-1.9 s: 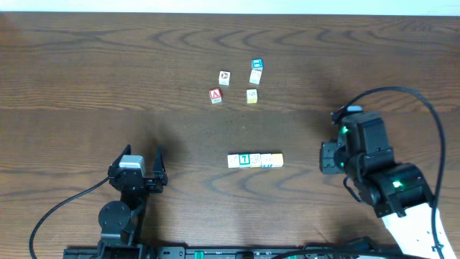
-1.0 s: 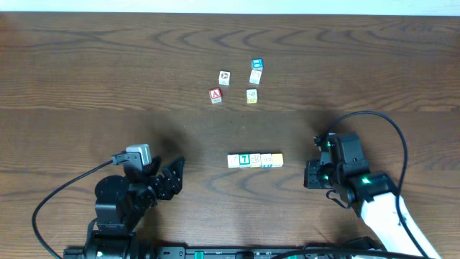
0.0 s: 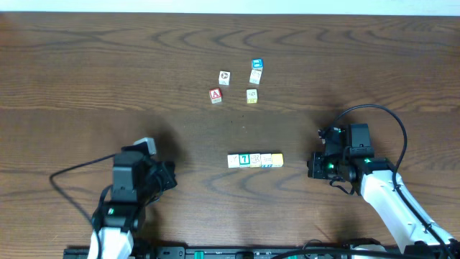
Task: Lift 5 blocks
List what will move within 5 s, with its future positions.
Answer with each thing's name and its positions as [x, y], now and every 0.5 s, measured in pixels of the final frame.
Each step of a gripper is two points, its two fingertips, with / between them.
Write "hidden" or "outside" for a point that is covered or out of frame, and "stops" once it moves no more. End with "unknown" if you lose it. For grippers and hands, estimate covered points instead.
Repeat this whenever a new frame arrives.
white block with faint red picture: [234, 161] [234, 161] [232, 161] [227, 161] [225, 161] stops
block with green 7: [244, 160] [244, 160] [243, 160] [238, 161] [236, 161] stops
white block with line drawing: [255, 160] [255, 160] [254, 160] [249, 161] [247, 161] stops
white block with blue side marking: [266, 160] [266, 160] [265, 160] [260, 161] [257, 161] stops
yellow-topped block: [277, 160] [277, 160] [276, 160] [271, 161] [269, 161] stops
robot's left gripper: [173, 164]/[174, 164] [213, 168]/[214, 168] [209, 167]/[210, 166] [209, 167]/[210, 166] [209, 166]/[210, 166] [215, 167]/[216, 167] [219, 166]/[219, 166] [216, 164]/[217, 164] [214, 162]/[215, 162] [218, 165]/[219, 165] [213, 163]/[214, 163]
robot's right gripper: [308, 164]/[308, 164] [305, 161]/[305, 161] [283, 162]/[283, 162] [278, 162]/[278, 162] [276, 162]/[276, 162] [272, 160]/[272, 160] [273, 162]/[273, 162] [274, 164]/[274, 164] stops

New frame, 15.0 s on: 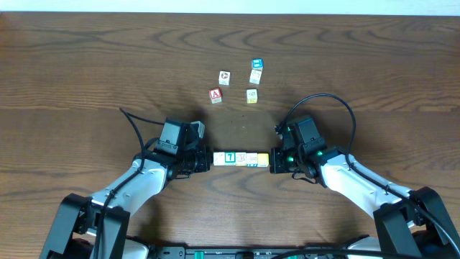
white block with faint red picture: [219, 159] [219, 158] [219, 157] [220, 155] [219, 153] [219, 152] stops
block with green 7: [230, 158] [230, 157] [230, 156] [231, 155] [230, 153] [230, 152] stops
white block with line drawing: [241, 159] [241, 157] [241, 155] [242, 155] [241, 153] [241, 152] stops
white block with blue side marking: [252, 160] [252, 158] [252, 155] [253, 155] [253, 154] [253, 152] [253, 151] [250, 146] [252, 147] stops
yellow-topped block: [263, 160] [263, 158] [263, 155] [264, 156] [264, 154] [264, 152] [264, 151] [262, 145] [263, 146] stops
robot's left gripper: [216, 161]/[217, 161] [216, 160]/[217, 160] [216, 160]/[216, 160] [216, 156]/[217, 156] [216, 157]/[217, 156] [216, 154]/[216, 153] stops
robot's right gripper: [267, 160]/[267, 160] [267, 156]/[267, 156] [266, 155]/[266, 155] [268, 156]/[268, 156] [268, 154]/[268, 154] [268, 153]/[268, 153] [268, 151]/[268, 151] [266, 144]/[266, 144] [267, 146]/[267, 146] [268, 149]/[268, 149] [269, 150]/[269, 150]

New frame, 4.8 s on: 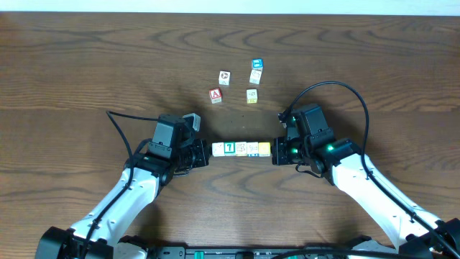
white block with faint red picture: [218, 150] [219, 147] [219, 146] [219, 146] [220, 143] [222, 136] stops
block with green 7: [229, 149] [230, 148] [231, 147] [231, 146] [232, 144] [234, 140] stops
white block with line drawing: [241, 149] [242, 148] [242, 147] [242, 147] [243, 146] [244, 143] stops
robot's left gripper: [215, 151]/[216, 151] [215, 148]/[216, 148] [215, 147]/[216, 147] [215, 147]/[216, 147] [216, 142]/[216, 142] [216, 135]/[217, 135] stops

